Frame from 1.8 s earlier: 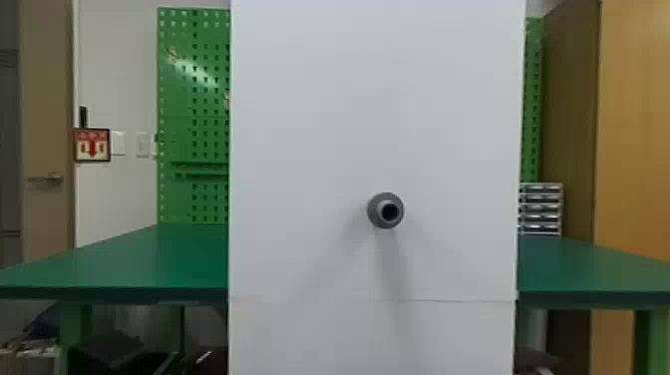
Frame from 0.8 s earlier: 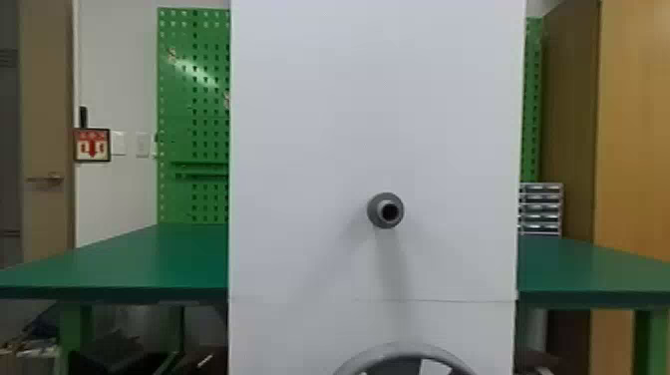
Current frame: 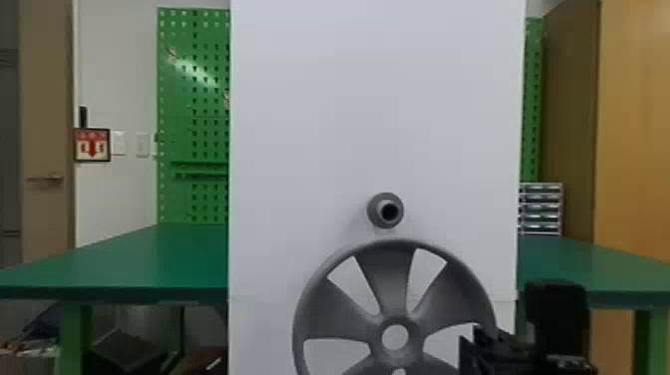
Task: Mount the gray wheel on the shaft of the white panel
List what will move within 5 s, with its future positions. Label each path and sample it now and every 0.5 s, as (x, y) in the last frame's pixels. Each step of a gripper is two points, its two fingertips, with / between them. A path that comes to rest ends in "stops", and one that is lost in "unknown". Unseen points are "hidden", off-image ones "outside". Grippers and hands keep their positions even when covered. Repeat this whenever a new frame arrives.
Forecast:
gray five-spoke wheel: (395, 337) (386, 286) (393, 253) (399, 220) (392, 211) stops
robot's left gripper: (231, 355)/outside (239, 357)/outside (247, 357)/outside (252, 357)/outside (255, 357)/outside stops
robot's right gripper: (472, 331)/(480, 331) (463, 282)/(469, 282) (472, 245)/(479, 246) (476, 227)/(483, 228) (468, 221)/(475, 222) (467, 221)/(474, 222) (468, 220)/(474, 221) (469, 220)/(475, 221) (465, 221)/(471, 222) (462, 222)/(468, 223) (457, 219)/(463, 220)

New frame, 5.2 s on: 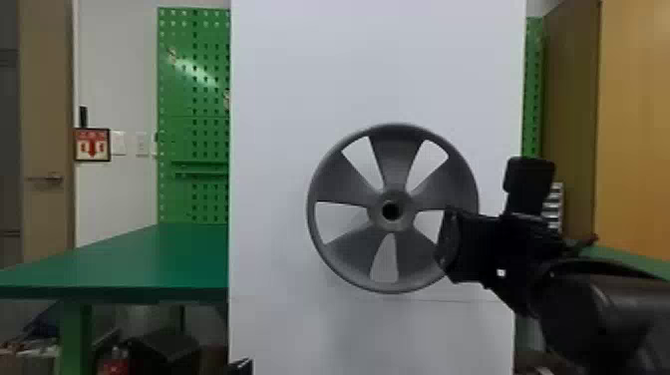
robot's right gripper: (458, 220)/(464, 221) (458, 223)/(464, 224) (459, 219)/(465, 220) (466, 227)/(472, 228) (459, 226)/(465, 227) (451, 228)/(457, 229) (456, 227)/(462, 228) (457, 229)/(463, 230) (459, 231)/(464, 233) (461, 234)/(466, 235) (445, 230)/(477, 239)

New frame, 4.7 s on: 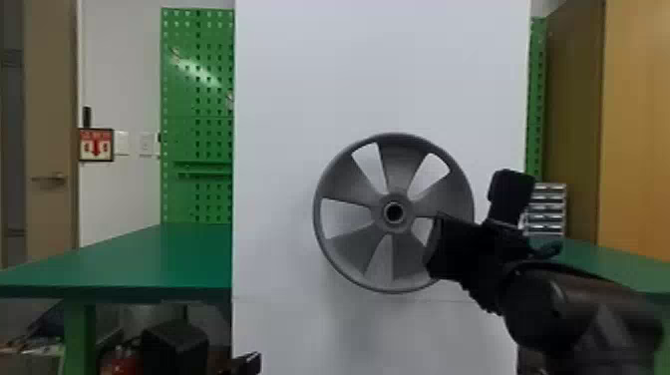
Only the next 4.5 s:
robot's left gripper: (267, 349)/(320, 373) (268, 348)/(320, 373) (268, 348)/(320, 373) (267, 350)/outside (264, 354)/outside (259, 356)/outside (254, 354)/outside (244, 355)/(298, 373) (242, 352)/(296, 371) (240, 350)/(294, 369)
robot's right gripper: (460, 233)/(470, 236) (433, 228)/(478, 241) (427, 228)/(480, 242) (426, 225)/(481, 239) (423, 234)/(481, 244) (423, 275)/(483, 283) (407, 326)/(465, 329) (407, 373)/(467, 373) outside outside

